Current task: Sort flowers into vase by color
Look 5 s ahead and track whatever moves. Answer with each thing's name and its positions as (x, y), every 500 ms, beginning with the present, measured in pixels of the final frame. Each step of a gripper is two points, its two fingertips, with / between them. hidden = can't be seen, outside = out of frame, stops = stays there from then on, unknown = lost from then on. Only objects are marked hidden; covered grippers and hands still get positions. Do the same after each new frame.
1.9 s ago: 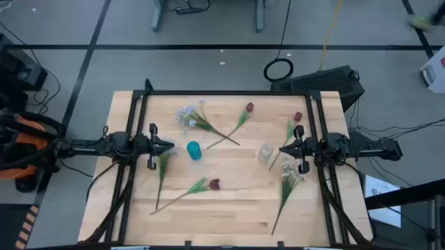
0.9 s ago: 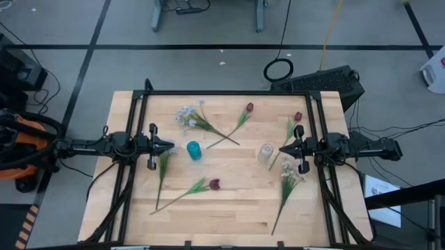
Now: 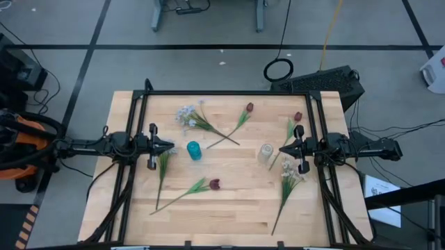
robot's left gripper: (174, 145)/(174, 147) (174, 145)/(174, 147) (174, 145)/(174, 147) (174, 145)/(174, 147) (174, 145)/(174, 146) (174, 145)/(174, 146) (168, 141)/(168, 141) (161, 131)/(161, 131) (165, 124)/(165, 125) (173, 124)/(172, 126) (172, 123)/(172, 125)
robot's right gripper: (279, 149)/(279, 149) (279, 149)/(279, 149) (279, 149)/(279, 149) (279, 149)/(279, 149) (279, 149)/(279, 149) (279, 149)/(279, 149) (279, 149)/(279, 149) (279, 149)/(279, 149) (281, 148)/(281, 148) (296, 132)/(296, 132) (292, 122)/(292, 122)

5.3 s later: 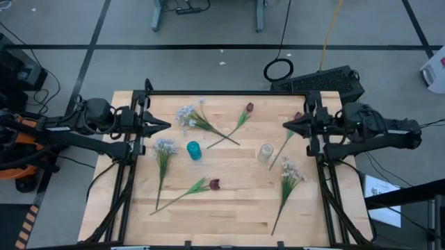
pale blue flower bunch: (163, 165) (163, 165) (163, 165) (163, 165) (163, 165) (164, 165) (164, 164) (165, 164) (170, 160) (181, 152) (192, 144)
robot's left gripper: (173, 124)/(173, 125) (176, 126)/(175, 127) (179, 133)/(179, 133) (167, 161)/(167, 161) (163, 172)/(165, 173) (155, 175)/(165, 182) (156, 177)/(166, 183) (158, 180)/(160, 182) (154, 179)/(154, 179) (152, 170)/(152, 170) (178, 164)/(178, 164)
robot's right gripper: (282, 125)/(282, 125) (276, 125)/(276, 125) (272, 127)/(272, 127) (271, 129)/(271, 129) (263, 127)/(263, 127) (256, 131)/(256, 131) (256, 134)/(256, 134) (252, 141)/(252, 141) (251, 152)/(251, 152) (243, 166)/(243, 166) (227, 171)/(227, 171)

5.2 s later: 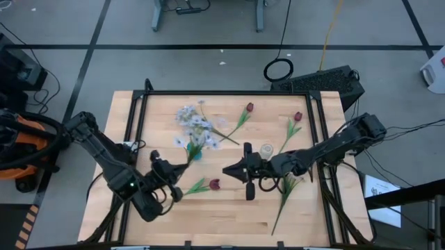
pale blue flower bunch: (197, 141) (222, 158) (239, 167) (247, 165) (264, 167) (280, 179) (293, 181) (295, 181) (292, 182) stops
robot's left gripper: (189, 165)/(189, 165) (211, 176)/(211, 176) (220, 177)/(220, 177) (214, 172)/(216, 180) (189, 183)/(192, 195) (175, 189)/(179, 199) (177, 192)/(181, 202) (176, 192)/(180, 202) (176, 193)/(180, 203) (175, 192)/(180, 202) (182, 190)/(185, 199)
robot's right gripper: (222, 171)/(222, 170) (218, 183)/(216, 172) (220, 185)/(217, 175) (220, 178)/(220, 178) (249, 179)/(249, 179) (271, 201)/(271, 201) (292, 198)/(292, 198) (294, 195)/(294, 195) (295, 194)/(297, 193) (299, 198)/(307, 193) (284, 192)/(292, 181)

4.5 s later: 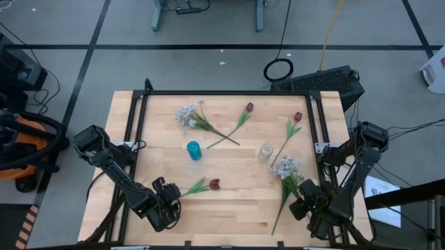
dark red tulip: (193, 191) (193, 191) (193, 191) (193, 191) (191, 190) (189, 190) (184, 189) (171, 188) (168, 185) stops
robot's left gripper: (175, 192)/(180, 202) (182, 190)/(185, 199) (180, 192)/(182, 197) (180, 191)/(182, 196) (181, 192)/(182, 197) (181, 195)/(181, 196) (176, 197)/(176, 197) (159, 193)/(159, 193) (163, 194)/(164, 194) (159, 190)/(165, 193) (158, 189)/(164, 194)
robot's right gripper: (299, 198)/(307, 193) (284, 192)/(292, 181) (277, 182)/(285, 172) (275, 180)/(284, 169) (274, 182)/(282, 171) (275, 182)/(283, 171) (275, 182)/(282, 171) (273, 182)/(281, 171) (265, 165)/(275, 156) (277, 118)/(289, 114) (281, 121)/(291, 121)

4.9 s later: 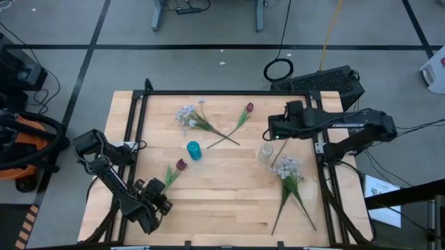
dark red tulip: (289, 135) (289, 135) (289, 135) (289, 135) (289, 135) (289, 134) (290, 132) (291, 126) (292, 117) (288, 101) (272, 102)
robot's left gripper: (158, 189)/(164, 194) (160, 189)/(166, 195) (164, 188)/(169, 194) (166, 186)/(172, 192) (168, 185)/(173, 191) (168, 184)/(174, 191) (169, 184)/(174, 190) (169, 184)/(174, 190) (169, 184)/(174, 190) (173, 180)/(178, 186) (189, 161)/(194, 169)
robot's right gripper: (282, 118)/(293, 117) (280, 133)/(289, 134) (284, 132)/(293, 134) (286, 134)/(295, 137) (285, 136)/(293, 139) (287, 137)/(294, 139) (290, 135)/(290, 135) (289, 128)/(289, 128) (292, 119)/(292, 119) (289, 101)/(289, 101) (272, 110)/(272, 110)

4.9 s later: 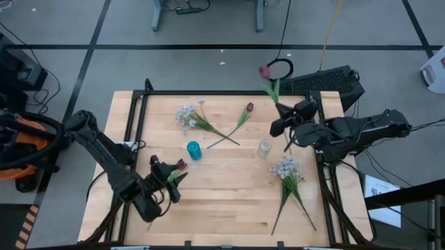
dark red tulip: (275, 99) (260, 117) (244, 136) (236, 147) (237, 147) (236, 147) (231, 151) (219, 158) (198, 168) (180, 178) (171, 183)
robot's left gripper: (184, 164)/(189, 172) (215, 161)/(218, 170) (238, 163)/(239, 171) (242, 157)/(244, 171) (243, 152)/(245, 166) (245, 155)/(245, 160) (243, 163)/(243, 163) (223, 167)/(223, 167) (195, 180)/(195, 181) (171, 193)/(171, 193) (160, 200)/(160, 200)
robot's right gripper: (276, 105)/(276, 105) (250, 130)/(250, 130) (237, 149)/(237, 149) (239, 152)/(239, 152) (240, 151)/(240, 151) (239, 152)/(239, 152) (237, 156)/(238, 152) (236, 165)/(238, 154) (234, 171)/(236, 160) stops

